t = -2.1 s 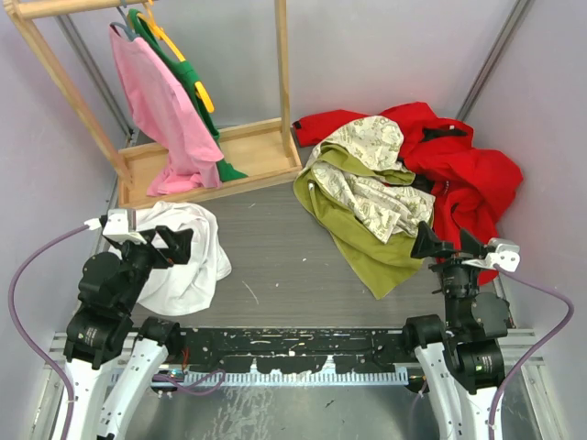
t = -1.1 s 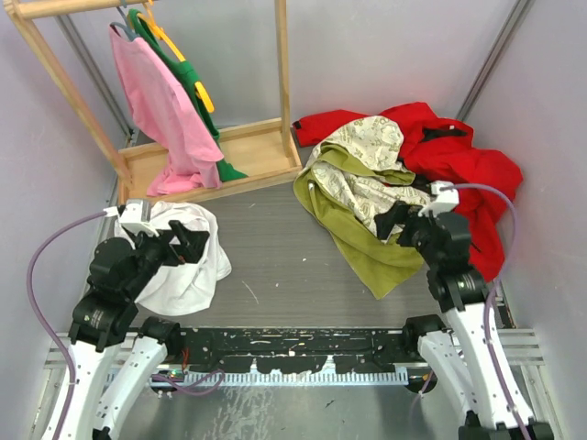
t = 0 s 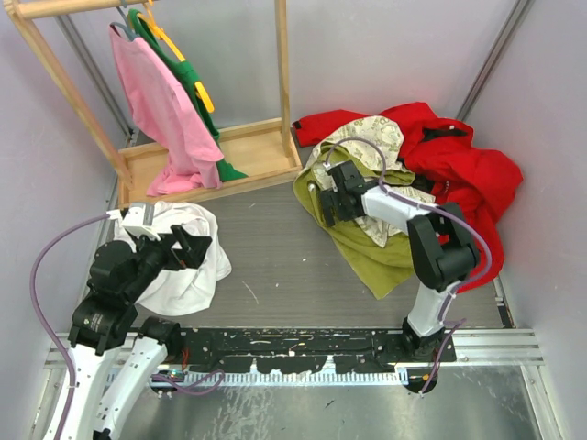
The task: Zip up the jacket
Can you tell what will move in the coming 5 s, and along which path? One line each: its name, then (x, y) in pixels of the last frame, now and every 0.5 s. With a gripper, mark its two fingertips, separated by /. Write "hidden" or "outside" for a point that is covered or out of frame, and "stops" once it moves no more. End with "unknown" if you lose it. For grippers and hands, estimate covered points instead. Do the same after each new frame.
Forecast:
olive green jacket with patterned lining: (363, 198) (364, 199) (342, 201) (313, 204) (317, 220) stops
robot's left gripper: (180, 235)/(211, 236) (182, 236)/(212, 238) (198, 236)/(225, 240) (218, 240)/(240, 238) (233, 260)/(256, 257) (246, 260)/(272, 262) (253, 260)/(280, 263) (244, 250)/(273, 254) (248, 243)/(276, 247) (291, 228)/(313, 232) (314, 232)/(327, 232)
robot's right gripper: (333, 222)/(360, 212) (345, 218)/(346, 218) (324, 191)/(325, 191) (303, 193)/(305, 193) (313, 216)/(331, 216) (324, 244)/(344, 239) (331, 250)/(337, 249) (329, 237)/(329, 237) (322, 227)/(322, 227) (316, 238)/(316, 238) (314, 244)/(314, 244)

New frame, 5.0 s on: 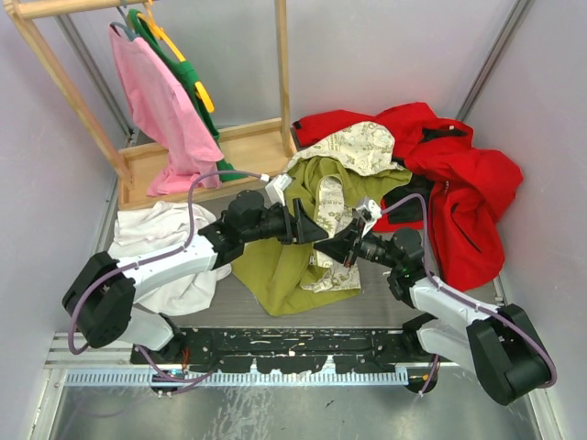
robot's left gripper: (315, 233)/(327, 233) (322, 232)/(322, 232) (310, 218)/(311, 218) (308, 218)/(309, 218) (309, 220)/(310, 220) (310, 224)/(311, 224) (313, 226)/(313, 226) (316, 225)/(317, 225) (307, 225)/(313, 224) (298, 238)/(306, 236) (307, 241)/(310, 240)
robot's right gripper: (314, 244)/(314, 244) (313, 249)/(316, 243) (323, 242)/(332, 234) (302, 257)/(309, 251) (310, 245)/(325, 235) (308, 245)/(325, 232) (305, 242)/(320, 226) (303, 244)/(311, 232) (308, 237)/(308, 237) stops

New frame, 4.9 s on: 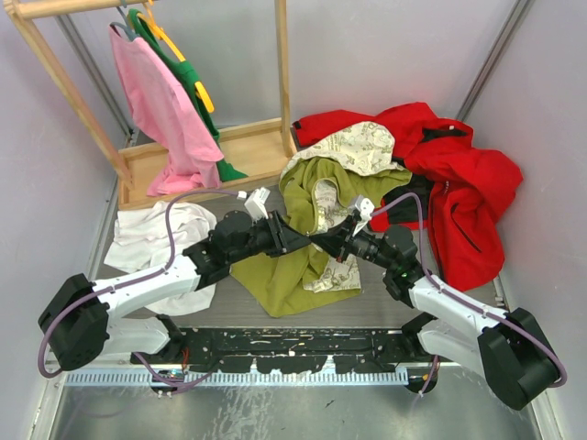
olive green jacket with patterned lining: (317, 221) (317, 221) (317, 221) (317, 221) (317, 221) (317, 221) (318, 221) (318, 218) (310, 206) (287, 190) (298, 207)
pink shirt on a hanger: (169, 119) (169, 119) (169, 119) (169, 119) (169, 119) (169, 119) (169, 119) (168, 119) (164, 117) (148, 116) (155, 114)
robot's left gripper: (306, 241)/(310, 240) (308, 242)/(308, 242) (307, 244)/(307, 244) (283, 250)/(291, 249) (237, 254)/(258, 248) (220, 261)/(244, 255) (239, 250)/(258, 247) (255, 248)/(256, 248) (230, 185)/(231, 185) (188, 118)/(189, 118) (245, 202)/(246, 203)
robot's right gripper: (310, 237)/(310, 236) (312, 236)/(312, 236) (316, 239)/(316, 239) (318, 235)/(319, 235) (321, 235)/(321, 234) (323, 236)/(323, 236) (323, 236)/(323, 236) (323, 236)/(323, 236) (330, 209)/(331, 209) (347, 144)/(347, 144) (335, 204)/(335, 204)

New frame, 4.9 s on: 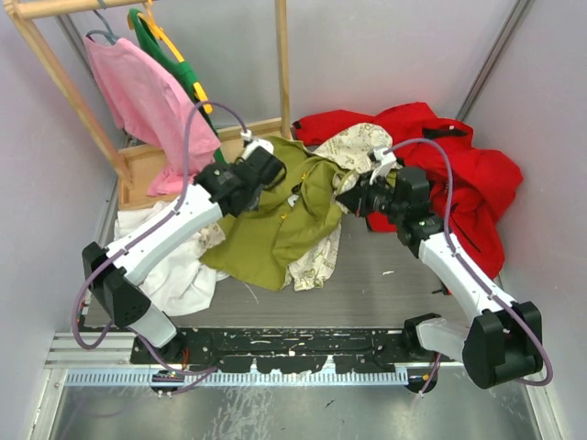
robot's left gripper: (240, 198)/(241, 198) (281, 238)/(287, 241) (274, 258)/(293, 265) (260, 263)/(276, 265) (263, 270)/(277, 272) (265, 271)/(280, 274) (273, 271)/(274, 271) (262, 266)/(263, 266) (254, 253)/(255, 253) (248, 248)/(249, 248) (252, 261)/(257, 259)
robot's right gripper: (337, 197)/(337, 197) (330, 225)/(331, 225) (331, 232)/(332, 232) stops

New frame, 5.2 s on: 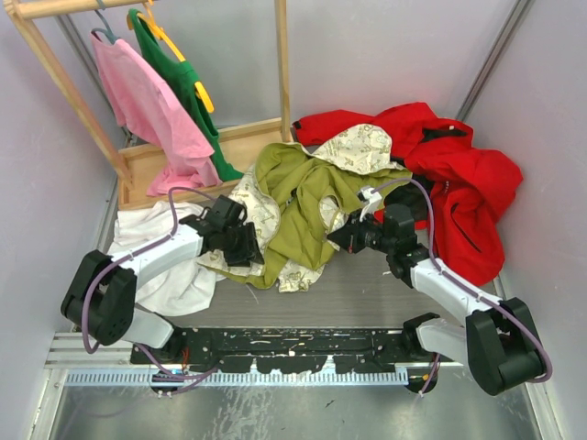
robot's left gripper: (251, 264)/(263, 261) (248, 268)/(264, 265) (253, 267)/(263, 266) (252, 261)/(257, 260) (253, 256)/(257, 255) (258, 253)/(258, 253) (267, 229)/(268, 229) (280, 210)/(280, 211) (281, 222)/(281, 223) (283, 231)/(284, 233) (284, 232)/(284, 234)
robot's right gripper: (328, 236)/(329, 236) (328, 237)/(328, 237) (327, 238)/(328, 238) (328, 238)/(328, 238) (327, 238)/(328, 238) (327, 238)/(327, 238) (321, 231)/(322, 231) (303, 228)/(303, 227) (294, 240)/(294, 240) stops

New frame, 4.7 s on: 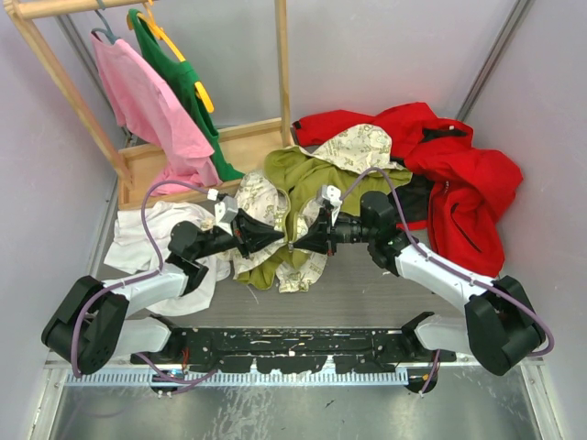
robot's left gripper: (284, 232)/(284, 233) (284, 233)/(284, 234) (284, 233)/(284, 234) (284, 234)/(284, 235) (284, 234)/(284, 235) (284, 234)/(284, 235) (284, 234)/(285, 235) (285, 235)/(285, 236) (286, 237)/(286, 237) (292, 237)/(292, 238) (292, 238)/(293, 242)

